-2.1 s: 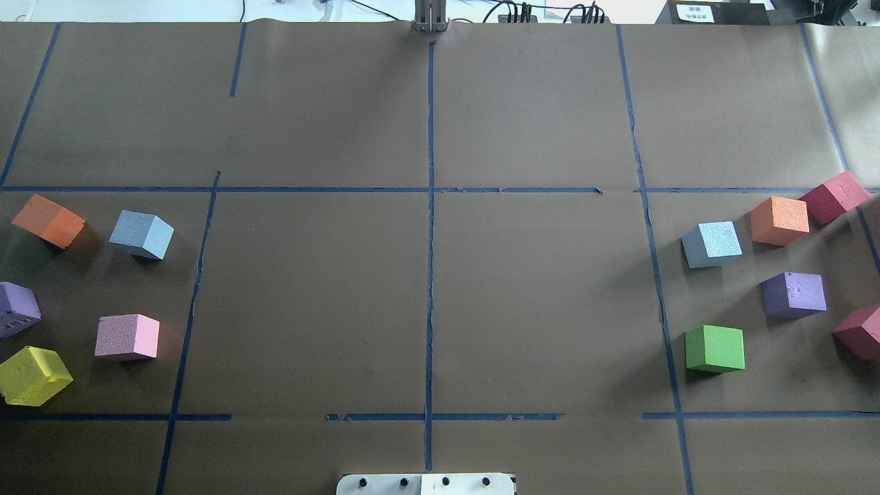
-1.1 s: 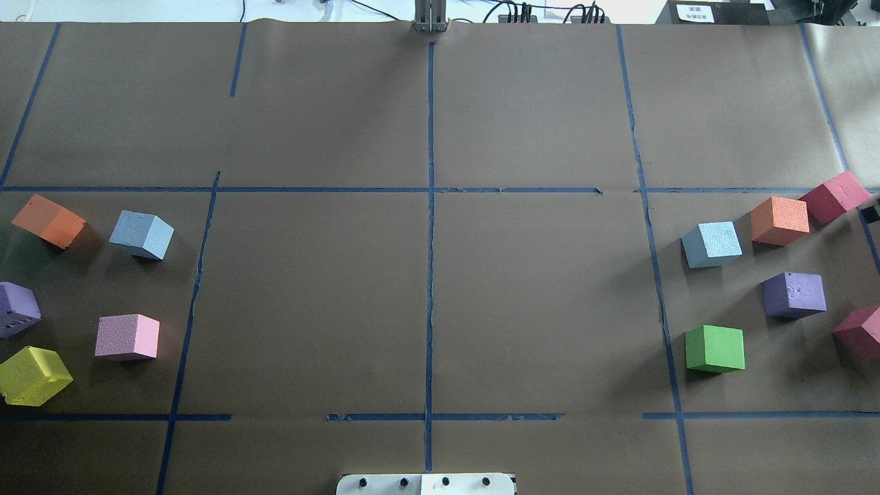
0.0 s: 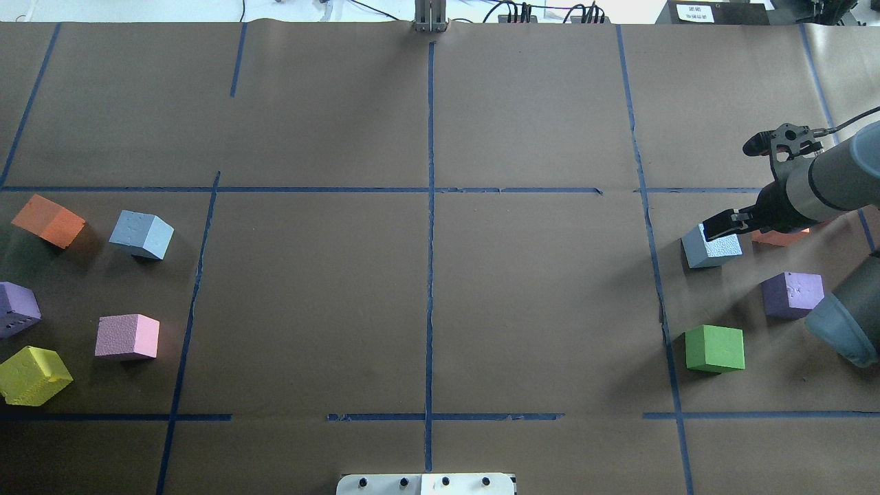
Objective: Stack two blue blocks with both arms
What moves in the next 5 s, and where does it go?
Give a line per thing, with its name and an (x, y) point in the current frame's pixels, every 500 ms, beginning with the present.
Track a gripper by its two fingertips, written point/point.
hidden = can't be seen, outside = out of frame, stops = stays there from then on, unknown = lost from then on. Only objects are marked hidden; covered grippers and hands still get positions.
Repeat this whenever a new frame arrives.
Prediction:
light blue block: (711, 245) (711, 245) (709, 244) (703, 242) (588, 221) (466, 227) (427, 238) stops
robot's right gripper: (706, 236)/(756, 228) (697, 242)/(746, 234) (685, 248)/(732, 240) (683, 249)/(712, 243) (576, 222)/(606, 220) (433, 222)/(464, 224) (411, 239)/(443, 242) (391, 224)/(442, 229) (438, 156)/(495, 159) (664, 96)/(720, 86) outside

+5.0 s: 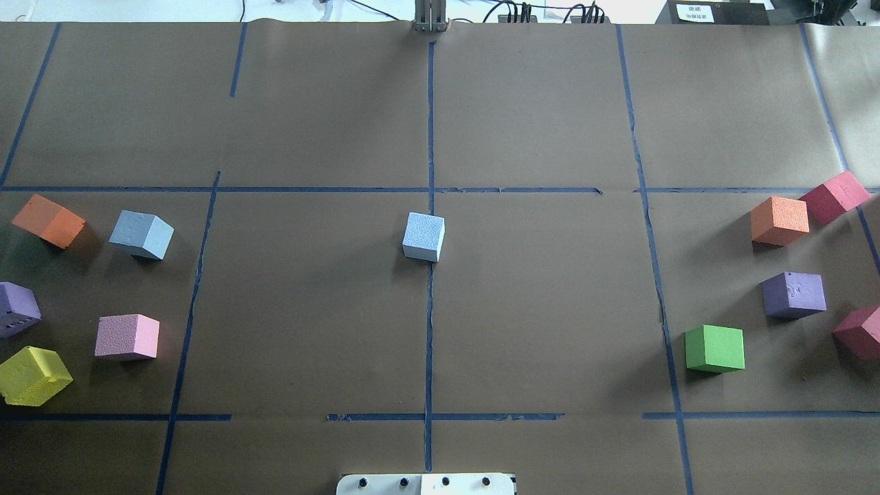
light blue block: (142, 235) (142, 235) (142, 235) (142, 235) (142, 235) (142, 234) (175, 215) (307, 201) (402, 207) (419, 218) (418, 222)
robot's left gripper: outside outside (52, 202)/(102, 212) (95, 218)/(142, 227) (112, 229)/(157, 240) (126, 229)/(163, 237) (157, 213)/(186, 218) (298, 192)/(332, 196) (407, 206)/(440, 210) (407, 215)/(440, 219) (402, 218)/(437, 224)

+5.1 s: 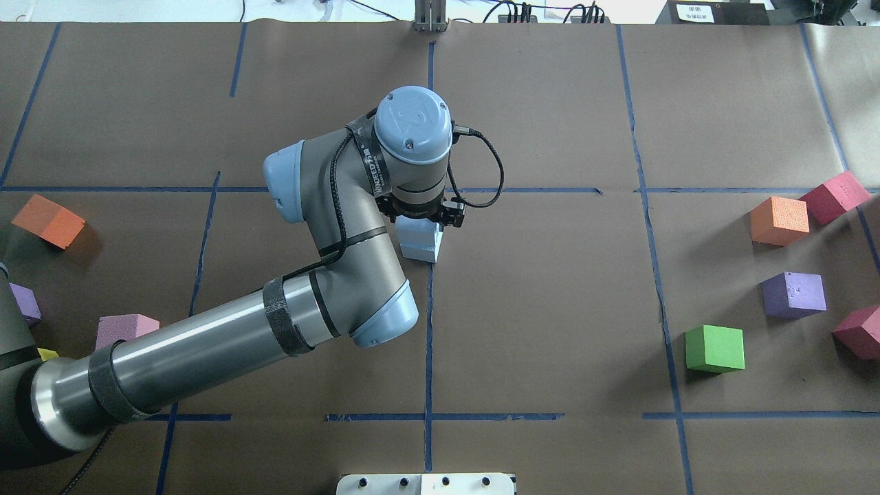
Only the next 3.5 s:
robot's left gripper: (399, 217)/(438, 225) (387, 187)/(442, 193) (250, 144)/(303, 156) outside/(27, 147) outside outside stops

